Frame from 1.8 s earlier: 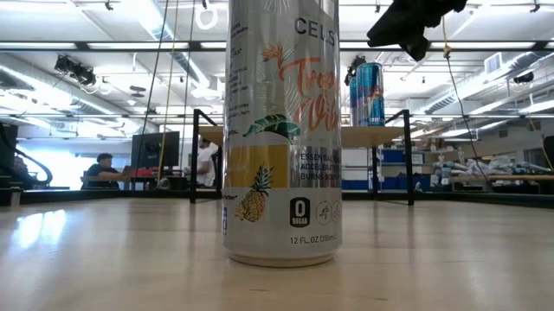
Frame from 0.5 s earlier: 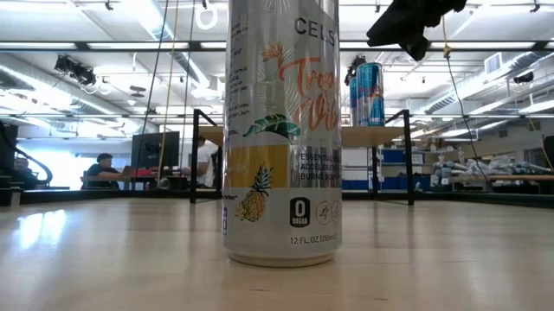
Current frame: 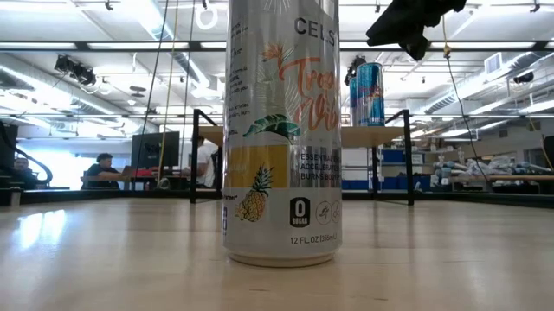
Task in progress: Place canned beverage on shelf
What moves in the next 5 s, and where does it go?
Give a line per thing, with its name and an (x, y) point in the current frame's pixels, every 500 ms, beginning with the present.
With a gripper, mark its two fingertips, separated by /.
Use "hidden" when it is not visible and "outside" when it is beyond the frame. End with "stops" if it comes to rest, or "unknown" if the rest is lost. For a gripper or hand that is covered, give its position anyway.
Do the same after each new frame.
silver Diet Coke can: hidden hidden hidden hidden hidden hidden (39, 8) (67, 48) (153, 79) (197, 76) (225, 78)
robot's left gripper: outside outside outside outside outside outside outside (75, 48)/(82, 8) (146, 80)/(161, 57) (185, 78)/(204, 58) (221, 74)/(238, 58)
robot's right gripper: (369, 36)/(369, 44) (367, 33)/(367, 42) (365, 30)/(366, 39) (364, 27)/(364, 36) (364, 27)/(364, 36) (364, 27)/(364, 36) (364, 28)/(364, 35) (358, 17)/(358, 25) (352, 10)/(352, 18) (348, 1)/(347, 9) (342, 15)/(342, 22)

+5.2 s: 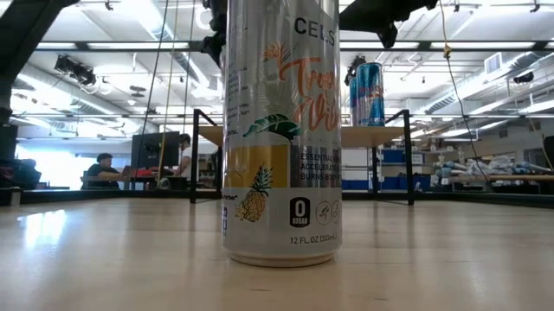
silver Diet Coke can: (237, 81) (235, 90) (235, 93) stops
robot's left gripper: (228, 76)/(245, 62) (225, 84)/(242, 72) (225, 90)/(242, 78) (225, 91)/(242, 79) (225, 92)/(243, 78) (230, 81)/(248, 65) (226, 61)/(243, 42) (226, 48)/(241, 26) (228, 45)/(241, 23) (226, 43)/(239, 21) (223, 39)/(236, 16)
robot's right gripper: (340, 19)/(340, 27) (340, 18)/(340, 26) (340, 18)/(340, 25) (340, 18)/(340, 25) (340, 18)/(340, 25) (339, 15)/(339, 23) (338, 13)/(338, 20) (334, 4)/(335, 12) outside/(333, 3) (318, 12)/(318, 22) (287, 9)/(289, 18)

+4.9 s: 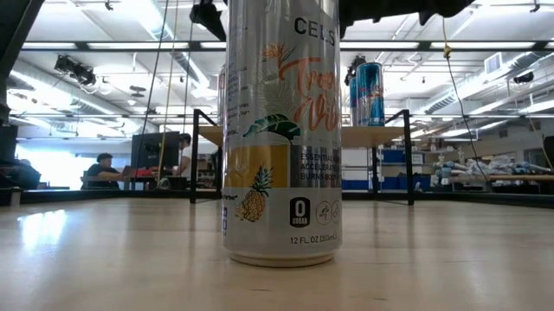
robot's left gripper: (224, 40)/(237, 18) (222, 38)/(235, 15) (222, 37)/(235, 14) (208, 16)/outside (198, 0)/outside outside stops
robot's right gripper: (289, 5)/(291, 15) (284, 6)/(287, 16) (284, 2)/(287, 12) (285, 16)/(287, 27) (274, 16)/(280, 36) (258, 68)/(267, 82) (253, 15)/(259, 44) (242, 2)/(242, 29) (226, 31)/(235, 50) (230, 43)/(244, 54) (235, 53)/(250, 63)

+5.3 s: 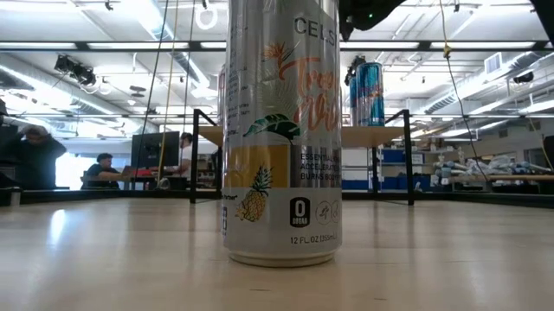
robot's right gripper: (234, 55)/(250, 66) (230, 64)/(246, 73) (232, 64)/(245, 72) (240, 67)/(252, 74) (255, 66)/(267, 74) (273, 61)/(284, 70) (288, 67)/(299, 75) (304, 66)/(315, 73) (317, 66)/(328, 73) (327, 66)/(339, 71) (321, 58)/(332, 65)

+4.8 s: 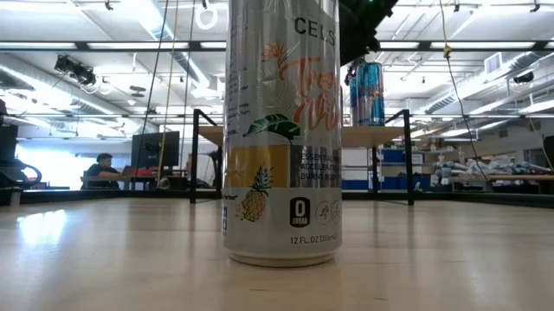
robot's right gripper: (323, 61)/(334, 67) (314, 53)/(325, 62) (309, 47)/(319, 59) (313, 54)/(329, 66) (311, 66)/(329, 78) (311, 69)/(328, 80) (318, 69)/(330, 76) (324, 70)/(336, 77) (323, 69)/(335, 77) (323, 70)/(337, 79) (323, 49)/(336, 62)

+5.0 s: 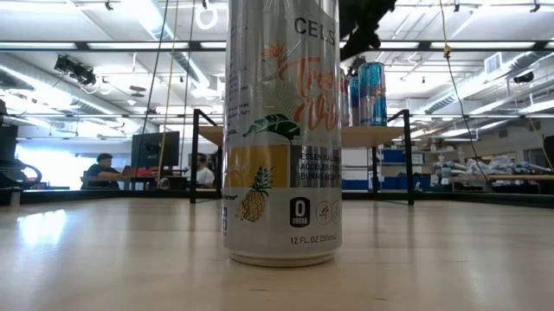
robot's left gripper: outside outside outside outside (132, 36)/outside (134, 30)/outside stops
robot's right gripper: (323, 49)/(336, 62) (342, 0)/(350, 24) (377, 9)/(386, 34) outside/(402, 21) outside/(445, 7) outside outside outside outside outside outside

